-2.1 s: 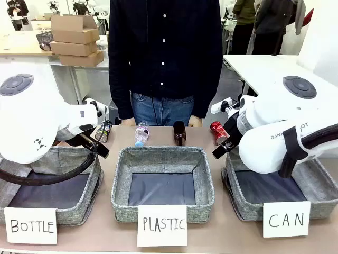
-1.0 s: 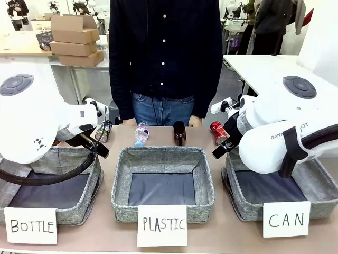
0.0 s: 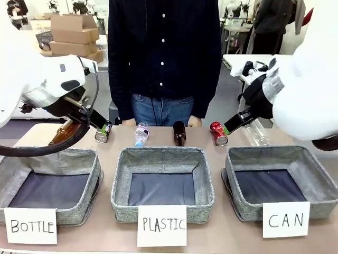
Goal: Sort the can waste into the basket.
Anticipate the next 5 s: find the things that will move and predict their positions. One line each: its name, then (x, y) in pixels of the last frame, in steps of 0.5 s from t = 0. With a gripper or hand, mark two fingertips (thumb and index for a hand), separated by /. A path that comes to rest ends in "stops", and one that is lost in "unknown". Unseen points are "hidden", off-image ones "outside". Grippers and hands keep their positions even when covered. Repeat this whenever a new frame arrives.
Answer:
brown glass bottle: (66, 131) (66, 131) (66, 131) (66, 132) (90, 98) (127, 48) hidden (74, 153) (61, 177) (53, 189) (49, 190)
hand on the left: (135, 126)/(130, 131) (134, 126)/(130, 131) (110, 115)/(105, 121) (76, 114)/(64, 118) (102, 101)/(84, 93) (140, 54)/(123, 33) outside (83, 148)/(70, 155) (70, 165)/(57, 179) (76, 163)/(64, 178) (96, 146)/(87, 156)
robot's left gripper: (105, 130)/(82, 120) (83, 110)/(79, 114) (47, 78)/(64, 99) (50, 82)/(65, 103) stops
robot's right gripper: (246, 122)/(225, 130) (259, 115)/(252, 100) (282, 106)/(287, 79) (282, 110)/(286, 82) (283, 110)/(287, 83) (254, 109)/(236, 97) (248, 124)/(226, 119) (246, 125)/(225, 121) (229, 132)/(210, 131) (225, 133)/(207, 133) (218, 137)/(214, 137)

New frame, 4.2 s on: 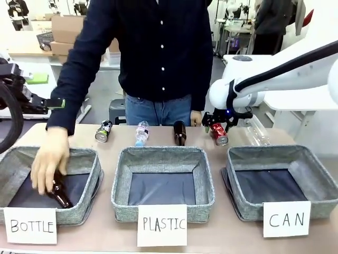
brown glass bottle: (55, 189) (51, 189) (48, 190) (44, 190) stops
small plastic bottle with blue cap: (142, 133) (142, 133) (142, 133) (142, 133) (142, 133) (147, 108) (165, 8) hidden (163, 62) (157, 184) (154, 186)
red soda can: (219, 133) (220, 133) (220, 132) (220, 131) (223, 126) (241, 121) (277, 133) (277, 144) (268, 168) (273, 194) (275, 197)
hand on the left: (64, 174)/(50, 191) (84, 156)/(73, 169) (104, 139)/(97, 148) (124, 122)/(120, 127) (142, 113)/(139, 119) (156, 106)/(143, 107) (177, 8)/(153, 0) outside (167, 56)/(159, 60) (154, 146)/(152, 159) (138, 128)/(134, 136)
hand on the right: (192, 125)/(196, 128) (186, 125)/(190, 128) (181, 124)/(185, 129) (178, 124)/(183, 129) (187, 125)/(191, 130) (189, 125)/(193, 130) (189, 125)/(193, 130) (189, 126)/(193, 131) (190, 125)/(194, 130) (191, 125)/(195, 128) (186, 125)/(190, 130)
robot's right gripper: (224, 133)/(206, 133) (222, 135)/(211, 135) (220, 137)/(213, 137) (219, 138)/(214, 137) (219, 136)/(216, 136) (237, 125)/(234, 125) (272, 149)/(269, 149) (276, 150)/(262, 149) (274, 151)/(261, 150) (276, 148)/(260, 146) (265, 124)/(267, 107)

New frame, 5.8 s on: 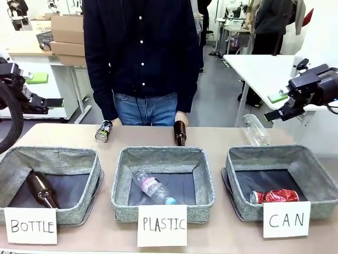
small plastic bottle with blue cap: (153, 187) (153, 187) (153, 187) (153, 187) (153, 187) (153, 187) (153, 187) (153, 187) (149, 187) (142, 186) (139, 184)
large clear plastic bottle: (256, 132) (256, 132) (256, 132) (256, 132) hidden hidden hidden hidden (170, 168) (169, 184) (168, 184)
hand on the left: (121, 125)/(116, 130) (123, 125)/(118, 130) (129, 125)/(124, 130) (135, 125)/(130, 130) (134, 125)/(130, 130) (133, 125)/(129, 130) (133, 125)/(129, 130) (132, 125)/(128, 130) (131, 124)/(127, 130) (130, 124)/(125, 130) (125, 125)/(121, 130)
hand on the right: (175, 124)/(180, 130) (177, 124)/(182, 130) (213, 124)/(225, 124) (249, 123)/(267, 119) outside outside outside outside (169, 150)/(183, 166) (176, 140)/(185, 149) (189, 110)/(193, 113)
robot's left gripper: (49, 80)/(64, 102) (49, 80)/(64, 102) (62, 83)/(68, 102) (101, 104)/(85, 111) (101, 105)/(85, 112) (102, 109)/(85, 114) (103, 113)/(86, 117) (111, 125)/(94, 128) (114, 131)/(98, 133) (113, 131)/(103, 133) (112, 132)/(104, 132)

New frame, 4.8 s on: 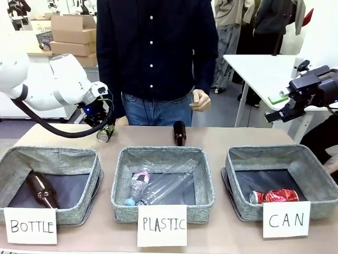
black Pepsi can: (106, 131) (106, 121) (104, 115) (92, 133) (134, 134) (228, 136) (270, 153) (273, 166) (270, 177) (268, 184) (268, 184)
brown glass bottle: (180, 133) (180, 133) (180, 133) (180, 133) (180, 133) (178, 115) (175, 23) hidden hidden hidden hidden
hand on the left: (127, 124)/(123, 130) (122, 125)/(118, 130) (123, 125)/(119, 131) (132, 125)/(128, 130) stops
hand on the right: (191, 105)/(194, 107) (186, 119)/(190, 122) (186, 124)/(190, 128) (188, 125)/(192, 129) (177, 124)/(189, 133) (170, 115)/(186, 122) (170, 24)/(182, 24) outside outside outside outside
robot's left gripper: (111, 132)/(106, 132) (112, 126)/(105, 127) (109, 119)/(104, 120) (95, 141)/(92, 140) (138, 135)/(137, 132) (247, 144)/(246, 133) (285, 161)/(282, 152) (279, 157)/(271, 138) (282, 162)/(273, 144) (257, 169)/(247, 152) (189, 136)/(180, 129)
robot's right gripper: (266, 121)/(269, 101) (266, 121)/(269, 101) (266, 120)/(269, 101) (266, 120)/(269, 101) (304, 104)/(301, 89) outside outside outside outside outside (332, 122)/(326, 107)

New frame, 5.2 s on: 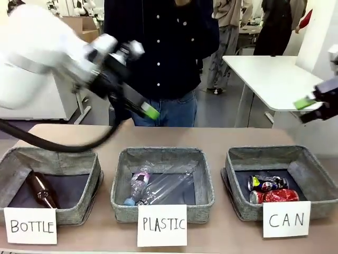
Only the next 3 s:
brown glass bottle: (43, 190) (43, 190) (43, 190) (43, 190) (43, 190) (38, 193) (34, 194)
brown glass bottle: hidden hidden hidden hidden (114, 89) (86, 143) (64, 187)
hand on the left: (134, 125)/(129, 131) (135, 124)/(130, 129) (132, 110)/(122, 114) (129, 95)/(114, 100) (126, 81)/(106, 85) (106, 106)/(91, 108) (90, 125)/(79, 126)
robot's left gripper: (146, 110)/(139, 111) (48, 81)/(62, 103) (59, 83)/(70, 104) stops
robot's right gripper: (290, 124)/(285, 108) (252, 107)/(260, 75) (246, 112)/(252, 81) stops

